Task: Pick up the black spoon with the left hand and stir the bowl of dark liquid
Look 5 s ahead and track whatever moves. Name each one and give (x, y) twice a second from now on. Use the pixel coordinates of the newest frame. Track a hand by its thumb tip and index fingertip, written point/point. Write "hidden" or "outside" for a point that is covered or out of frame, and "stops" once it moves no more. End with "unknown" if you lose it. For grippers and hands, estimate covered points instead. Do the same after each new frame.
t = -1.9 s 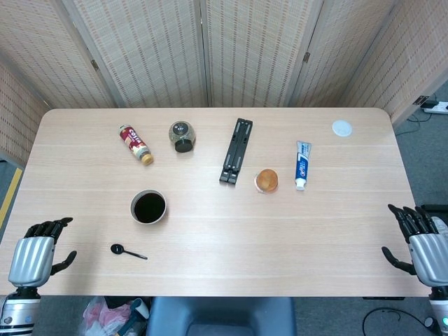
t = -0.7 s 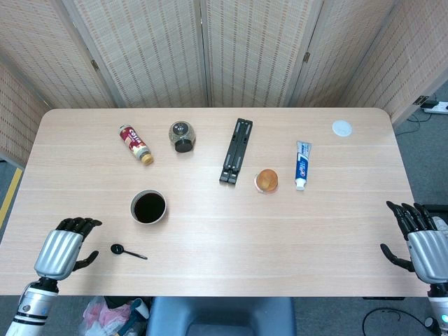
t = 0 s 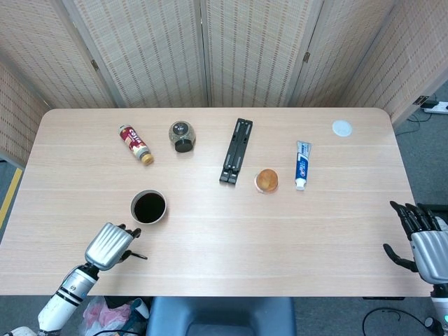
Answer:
left hand: (130, 252)/(139, 231) (137, 252)/(146, 235) (140, 252)/(147, 240) (143, 253)/(149, 244) (143, 254)/(150, 246) (143, 255)/(150, 247) (143, 255)/(149, 248) (143, 256)/(148, 250) stops

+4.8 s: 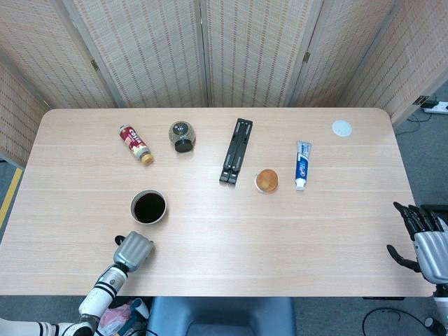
black spoon: (130, 249) (128, 248) (129, 237) (138, 224) (148, 211) (154, 204) (146, 200) (144, 207) (148, 203) (145, 207) (151, 206)
left hand: (142, 256)/(146, 251) (140, 255)/(144, 250) (141, 244)/(142, 239) (151, 228)/(151, 223) (161, 212)/(161, 207) (166, 202)/(165, 198) (158, 198)/(156, 194) (157, 207)/(156, 202) (160, 201)/(158, 196) (157, 206)/(156, 201) (163, 204)/(162, 199)
right hand: (389, 246)/(394, 203) (389, 246)/(394, 203) (387, 246)/(394, 203) (391, 244)/(398, 201) (395, 243)/(404, 200) (394, 244)/(404, 200) (395, 245)/(405, 201) (395, 246)/(404, 202) (397, 246)/(406, 202) stops

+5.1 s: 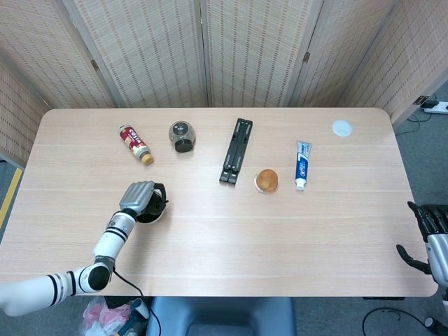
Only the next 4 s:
black spoon: (153, 205) (143, 206) (154, 209) (145, 205) (151, 209) (152, 205) (147, 207) (151, 214) (151, 214)
left hand: (165, 203)/(164, 198) (155, 206)/(155, 201) (166, 207)/(165, 203) (157, 205)/(156, 200) (163, 208)/(162, 204) (164, 204)/(164, 200) (158, 206)/(158, 198) (155, 212)/(159, 186) (143, 207)/(141, 168)

